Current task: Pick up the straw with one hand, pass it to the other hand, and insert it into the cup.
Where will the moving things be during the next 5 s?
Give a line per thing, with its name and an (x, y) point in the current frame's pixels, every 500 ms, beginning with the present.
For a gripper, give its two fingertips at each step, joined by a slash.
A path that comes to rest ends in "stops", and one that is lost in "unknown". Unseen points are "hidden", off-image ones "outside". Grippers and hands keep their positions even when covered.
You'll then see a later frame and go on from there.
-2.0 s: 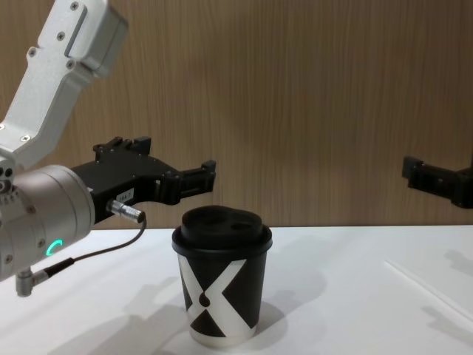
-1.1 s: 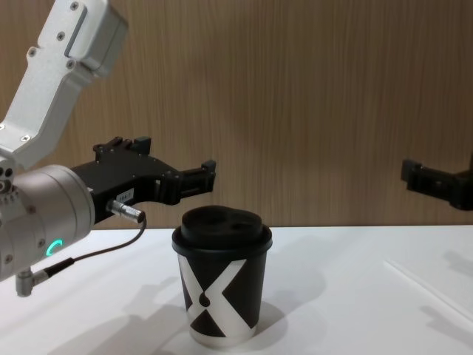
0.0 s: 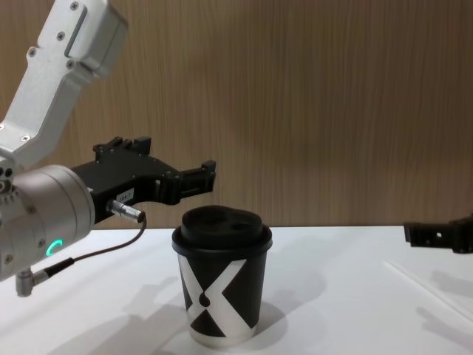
white straw: (439, 297) (439, 297) (439, 297) (439, 296) (439, 296) (440, 296) (432, 300) (424, 304) (421, 244) (408, 165) (354, 71)
right gripper: (407, 232)/(472, 220) (435, 264)/(472, 250) (452, 286)/(472, 270) (459, 298)/(472, 282) (463, 308)/(472, 292) (467, 317)/(472, 302) (465, 321)/(470, 312) (462, 325)/(466, 321) (458, 267)/(462, 264) (443, 189)/(447, 187) (383, 97)/(388, 95)

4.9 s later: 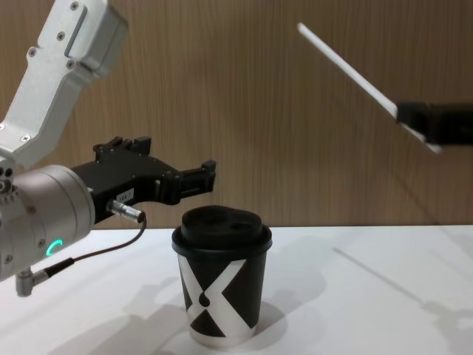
white straw: (369, 88) (297, 3) hidden hidden (266, 2) (252, 4) (247, 3) stops
left gripper: (145, 143)/(211, 167) (145, 143)/(211, 167) (145, 143)/(211, 167) (145, 143)/(211, 167) (145, 142)/(211, 166) (143, 128)/(210, 148) (139, 94)/(208, 105) outside outside outside outside
right gripper: (398, 113)/(403, 112) (324, 31)/(328, 30) outside outside outside outside outside outside outside outside outside

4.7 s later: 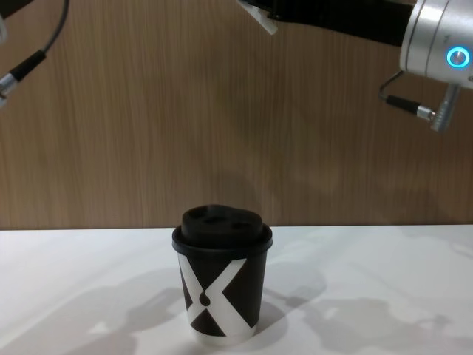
white straw: (245, 3) (245, 3) (245, 3) (245, 3) (245, 3) (245, 3) (223, 3) (211, 3) (203, 3) (206, 12) (217, 33)
right gripper: outside outside outside outside outside outside outside outside (220, 2)/(281, 0) (252, 21)/(306, 15) (277, 41)/(329, 33)

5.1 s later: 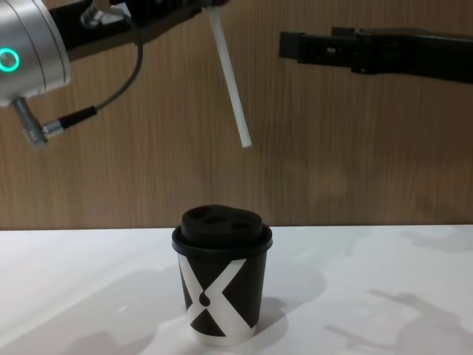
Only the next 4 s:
white straw: (220, 37) (227, 66) (232, 87) (233, 97) (235, 107) (240, 119) (248, 161) (251, 191) (250, 200)
left gripper: (222, 0)/(225, 0) (234, 34)/(237, 31) (242, 59)/(246, 56) (245, 72)/(248, 69) (247, 84)/(251, 82) (252, 97)/(256, 95) (260, 112)/(268, 111) (244, 100)/(259, 99) (214, 72)/(235, 68)
right gripper: (282, 45)/(334, 36) (286, 48)/(338, 39) (288, 50)/(340, 41) (289, 51)/(340, 41) (289, 51)/(341, 41) (289, 51)/(341, 41) (289, 51)/(341, 41) (292, 51)/(344, 41) (297, 50)/(350, 41)

